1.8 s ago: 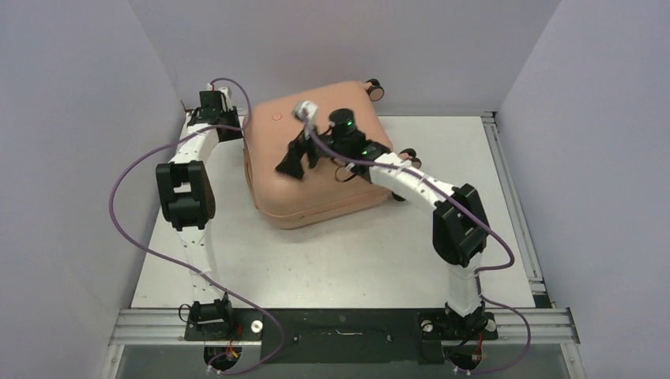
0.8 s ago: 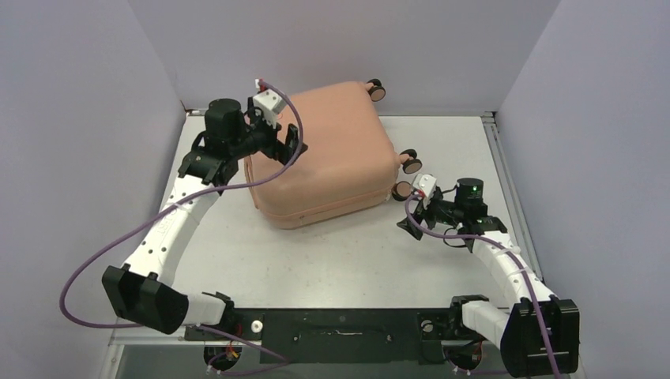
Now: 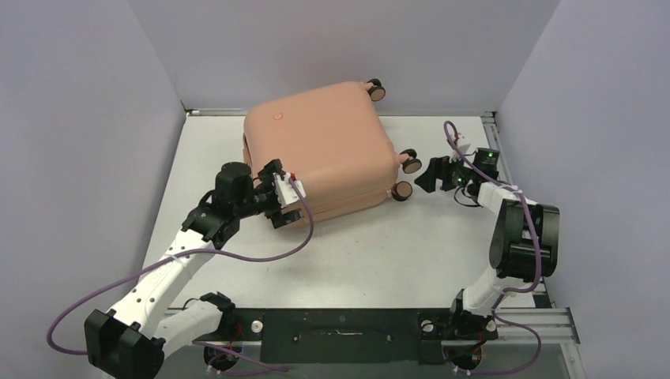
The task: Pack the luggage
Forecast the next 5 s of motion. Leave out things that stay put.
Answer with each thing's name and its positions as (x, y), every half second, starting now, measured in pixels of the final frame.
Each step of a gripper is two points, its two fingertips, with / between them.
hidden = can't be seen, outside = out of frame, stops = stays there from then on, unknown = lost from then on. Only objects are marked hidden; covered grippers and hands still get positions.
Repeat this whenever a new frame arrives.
pink hard-shell suitcase: (320, 153) (319, 147) (318, 138) (318, 136) (318, 136) (319, 136) (322, 136) (324, 136) (327, 137) stops
robot's left gripper: (289, 177)/(300, 209) (278, 169)/(294, 197) (264, 153)/(285, 176) (266, 164)/(287, 190) (264, 166)/(286, 192) (262, 153)/(285, 179) (262, 153)/(284, 179) (266, 144)/(288, 171) (305, 93)/(333, 112) (373, 83)/(398, 104) (255, 100)/(287, 103)
robot's right gripper: (414, 181)/(434, 175) (387, 190)/(403, 188) (379, 184)/(395, 181) (408, 182)/(430, 169) (370, 206)/(388, 186) (366, 186)/(379, 176) (373, 184)/(375, 183) (391, 178)/(393, 177) stops

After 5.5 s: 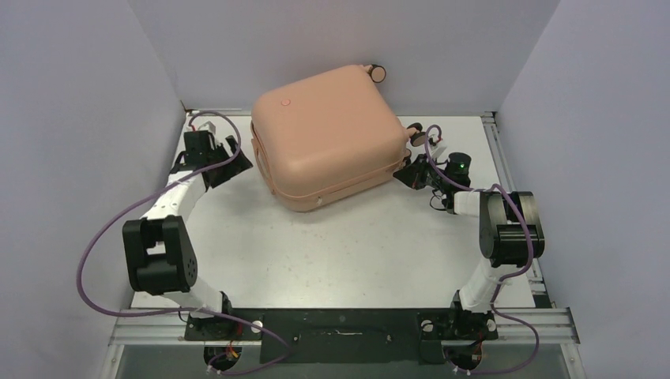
pink hard-shell suitcase: (330, 137) (330, 137) (330, 137) (331, 136) (332, 135) (332, 134) (332, 134) (326, 141) (312, 154) (309, 162) (311, 163)
robot's left gripper: (230, 176)/(251, 164) (241, 178)/(256, 163) (252, 173)/(263, 163) (259, 165)/(261, 163) (259, 164)/(262, 163) (258, 165)/(261, 163) (258, 164)/(261, 163) (255, 164)/(259, 164) (239, 166)/(242, 167) (235, 170)/(238, 172) (239, 171)/(242, 173)
robot's right gripper: (395, 174)/(396, 173) (395, 173)/(396, 173) (395, 173)/(396, 173) (398, 173)/(399, 172) (400, 165)/(401, 165) (408, 157)/(409, 157) (400, 137)/(401, 137) (391, 142)/(392, 141) (376, 172)/(377, 171) (378, 163)/(379, 162) (369, 146)/(370, 145)

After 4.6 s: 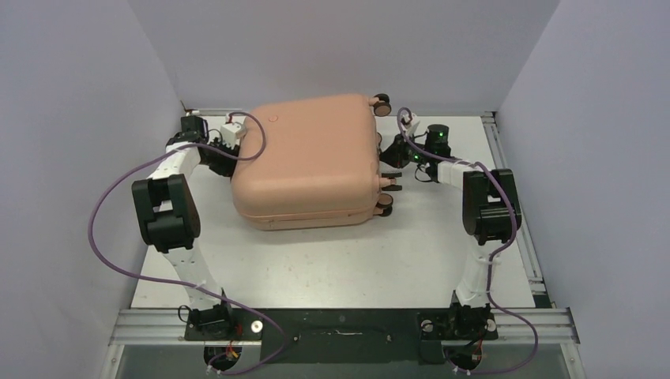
pink hard-shell suitcase: (309, 162) (312, 163) (309, 168) (307, 172) (308, 173) (308, 173) (308, 173) (308, 173) (307, 172) (301, 172) (290, 173)
robot's left gripper: (237, 171)/(240, 172) (239, 171)/(242, 173) (248, 154)/(251, 156) (231, 133)/(253, 141) (198, 54)/(235, 68) (357, 151)/(361, 190) (380, 194)/(380, 205) (365, 208)/(365, 209) (359, 213)/(359, 215) (355, 209)/(355, 211) (338, 220)/(338, 222)
robot's right gripper: (378, 157)/(380, 156) (369, 148)/(371, 147) (377, 176)/(379, 175) (371, 193)/(372, 192) (370, 193)/(371, 192) (374, 187)/(375, 186) (377, 185)/(378, 185) (381, 184)/(382, 183) (394, 174)/(396, 173) (388, 157)/(390, 157) (396, 129)/(398, 129)

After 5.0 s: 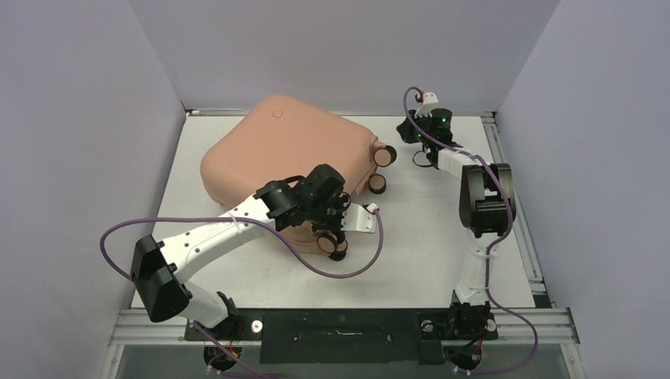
pink hard-shell suitcase: (290, 173) (288, 176) (288, 176) (288, 176) (291, 176) (301, 176) (306, 175) (311, 173) (318, 171) (324, 170) (329, 169)
robot's left gripper: (338, 221)/(337, 222) (307, 184)/(313, 219) (183, 152)/(221, 156) (166, 178)/(171, 176) (193, 190)/(195, 189) (217, 168)/(220, 168) (214, 158)/(238, 152) (213, 148)/(239, 146) (229, 166)/(249, 164) (240, 162)/(259, 161) (249, 155)/(268, 156)
robot's right gripper: (396, 129)/(398, 129) (376, 173)/(382, 172) (380, 164)/(391, 161) (375, 163)/(386, 160) (357, 132)/(367, 128) (356, 153)/(361, 151) (393, 180)/(405, 171) (382, 146)/(394, 144) (383, 166)/(386, 171) (393, 174)/(392, 179) (403, 146)/(406, 148)

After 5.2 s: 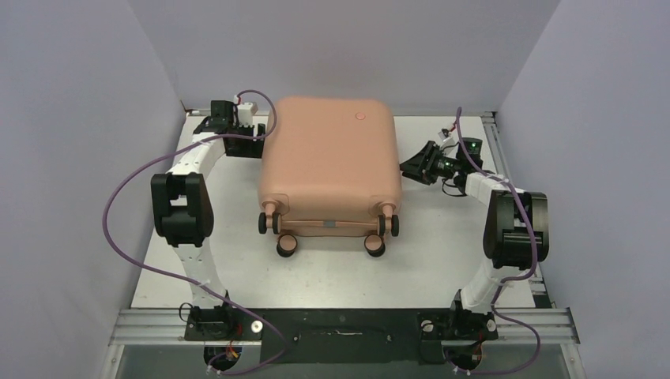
robot's right gripper: (398, 168)/(402, 173) (399, 170)/(401, 176) (399, 165)/(401, 172) (401, 166)/(399, 183) (410, 163)/(405, 179) (405, 166)/(399, 181) (400, 164)/(402, 177) (403, 164)/(405, 178) (404, 186)/(417, 197) (407, 179)/(423, 188) (401, 172)/(419, 179)

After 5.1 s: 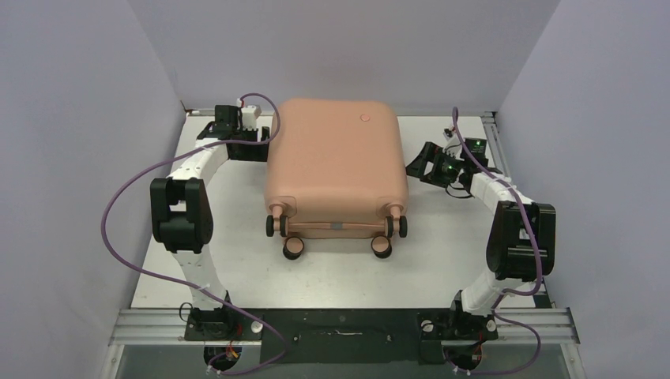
robot's right gripper: (401, 172)/(419, 179) (403, 172)/(421, 178) (404, 175)/(420, 182) (402, 174)/(419, 181) (401, 174)/(421, 179) (402, 173)/(422, 177) (397, 176)/(417, 180) (392, 178)/(412, 181) (391, 172)/(395, 183) (398, 164)/(398, 178) (417, 150)/(432, 158)

